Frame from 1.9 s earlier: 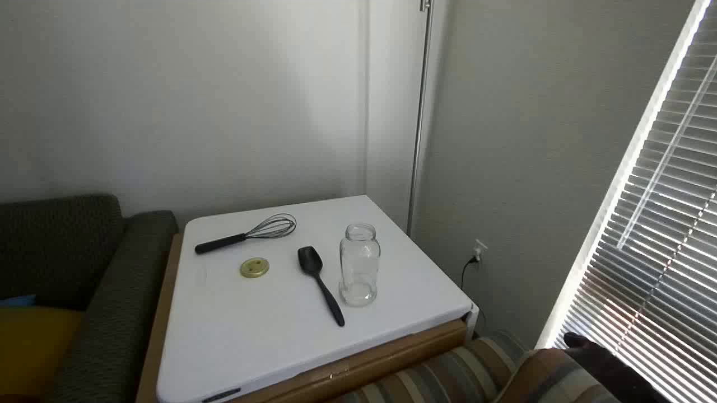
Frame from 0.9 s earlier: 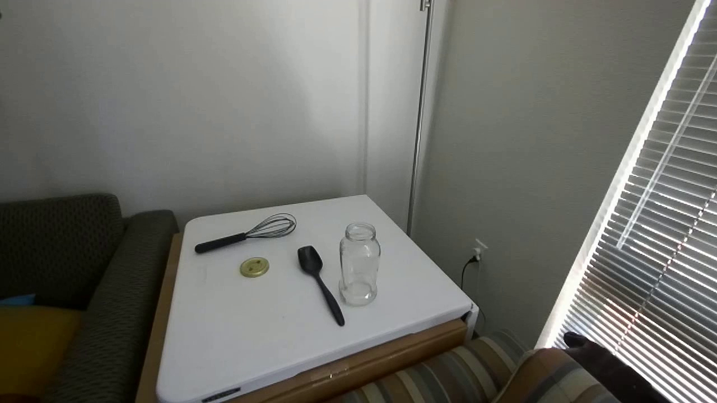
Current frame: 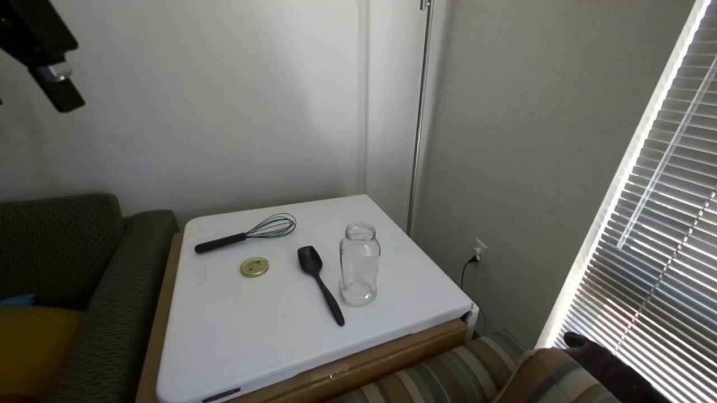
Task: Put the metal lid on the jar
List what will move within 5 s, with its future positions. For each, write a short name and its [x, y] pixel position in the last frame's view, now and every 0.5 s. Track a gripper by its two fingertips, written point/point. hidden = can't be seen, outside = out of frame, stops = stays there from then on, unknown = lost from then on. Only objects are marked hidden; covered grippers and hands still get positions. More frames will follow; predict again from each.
gripper: [76, 104]/outside [78, 144]/[2, 143] [135, 190]/[70, 189] [192, 204]/[136, 202] [196, 204]/[141, 202] [225, 204]/[175, 204] [244, 227]/[199, 228] [252, 243]/[210, 247] [248, 255]/[208, 259] [258, 258]/[219, 262] [271, 259]/[233, 262]

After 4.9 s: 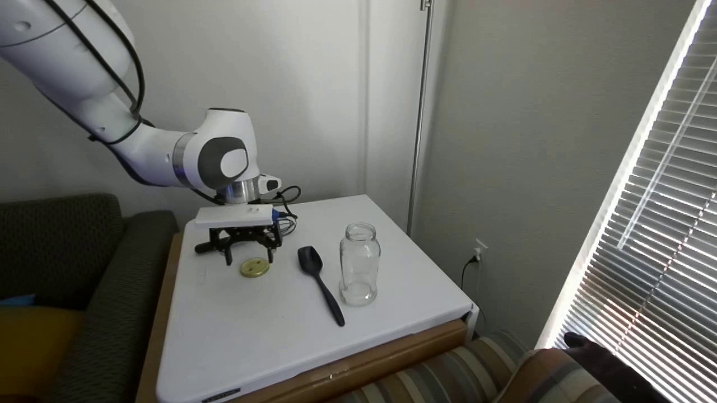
gold metal lid: [254, 268] [254, 268] [254, 268] [254, 268] [251, 268] [249, 268] [248, 268] [247, 268] [249, 264] [258, 234] [260, 224]
gripper: [269, 260]/[232, 263] [275, 259]/[238, 262] [276, 258]/[239, 262] [273, 259]/[237, 262] [271, 259]/[235, 262] [265, 267]/[229, 269] [263, 266]/[232, 269] [261, 266]/[234, 268] [263, 261]/[236, 265] [274, 233]/[246, 237] [276, 221]/[247, 226]

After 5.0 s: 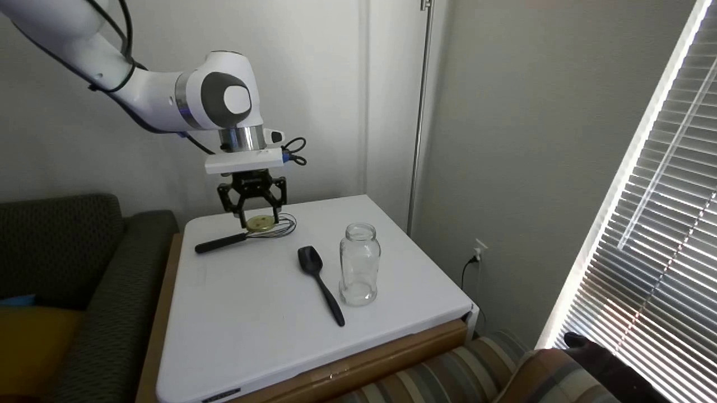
gold metal lid: [260, 224] [285, 211] [323, 192] [356, 182] [368, 199] [367, 213] [362, 224] [360, 229] stops
gripper: [276, 221]/[247, 226] [293, 212]/[266, 218] [340, 186]/[313, 194] [372, 174]/[345, 180] [386, 196]/[360, 196] [376, 226]/[352, 220] [373, 232]/[351, 225] [372, 236]/[351, 226] [372, 237]/[351, 226] [372, 233]/[346, 218] [379, 194]/[352, 186]

